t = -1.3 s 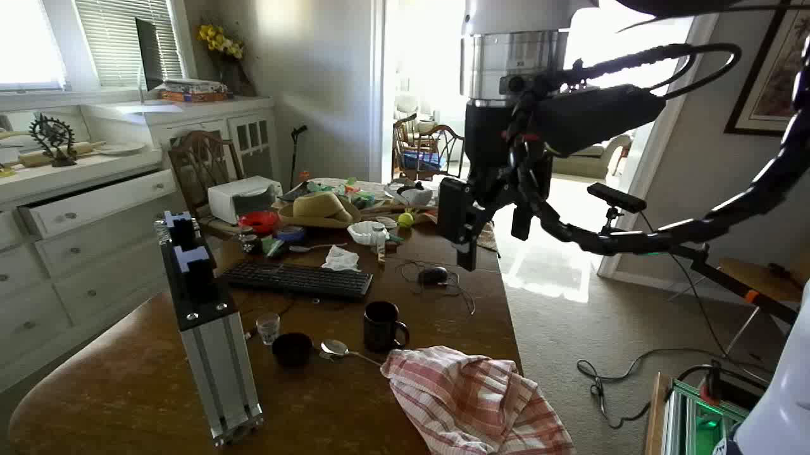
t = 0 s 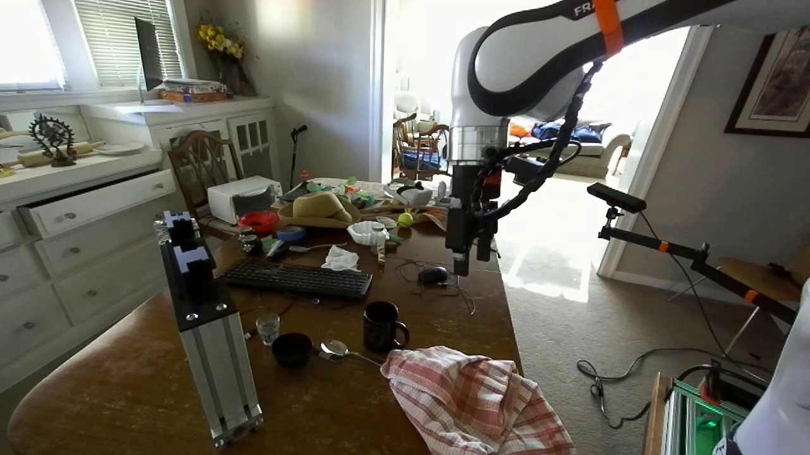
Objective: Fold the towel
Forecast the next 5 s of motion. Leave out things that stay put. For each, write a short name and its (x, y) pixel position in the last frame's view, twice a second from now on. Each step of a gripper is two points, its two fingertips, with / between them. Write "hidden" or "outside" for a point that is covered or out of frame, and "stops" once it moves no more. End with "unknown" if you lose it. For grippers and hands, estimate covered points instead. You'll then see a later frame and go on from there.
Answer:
red and white plaid towel: (473, 404) (473, 404) (473, 404) (473, 404) (473, 404) (473, 404) (473, 404) (473, 405) (472, 406) (476, 395) (466, 349)
gripper: (483, 261)/(464, 275) (480, 256)/(461, 271) (455, 264)/(452, 277) (439, 302)/(449, 313) (453, 328)/(468, 337) (452, 332)/(466, 340) (444, 338)/(458, 350) (434, 358)/(448, 370) (437, 377)/(444, 380) (447, 356)/(448, 357) (446, 311)/(446, 311)

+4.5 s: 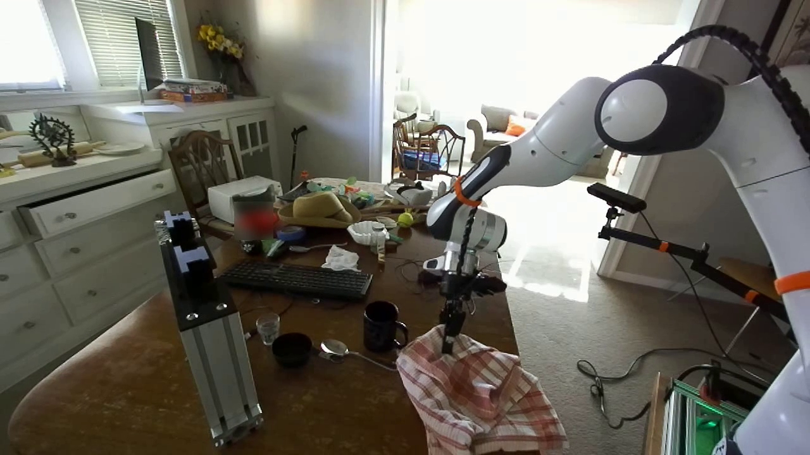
red and white plaid towel: (476, 394) (464, 346) (444, 310) (439, 303) (456, 303) (469, 295) (467, 300) (473, 310) (476, 317) (459, 316) (449, 316)
gripper: (447, 353)/(448, 354) (445, 308)/(445, 309) (428, 279)/(427, 280) (424, 272)/(424, 274) (445, 271)/(446, 273) (455, 264)/(457, 267) (447, 282)/(449, 286) (460, 306)/(462, 309) (457, 316)/(458, 319) (432, 314)/(433, 318) (429, 318)/(436, 333)

